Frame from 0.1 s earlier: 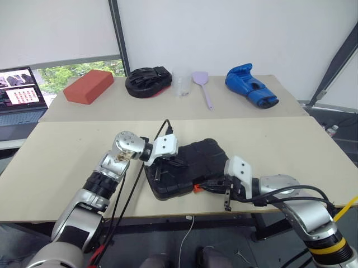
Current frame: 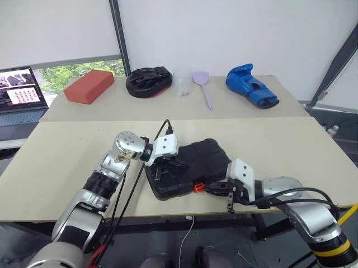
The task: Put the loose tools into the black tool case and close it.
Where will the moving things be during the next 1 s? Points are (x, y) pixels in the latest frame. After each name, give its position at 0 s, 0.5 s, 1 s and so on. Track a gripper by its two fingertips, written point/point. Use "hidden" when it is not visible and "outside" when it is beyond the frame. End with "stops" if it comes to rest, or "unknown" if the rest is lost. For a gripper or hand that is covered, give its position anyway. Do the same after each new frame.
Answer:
right gripper: (204, 190)/(204, 187) (200, 189)/(200, 186) (196, 188)/(196, 185)

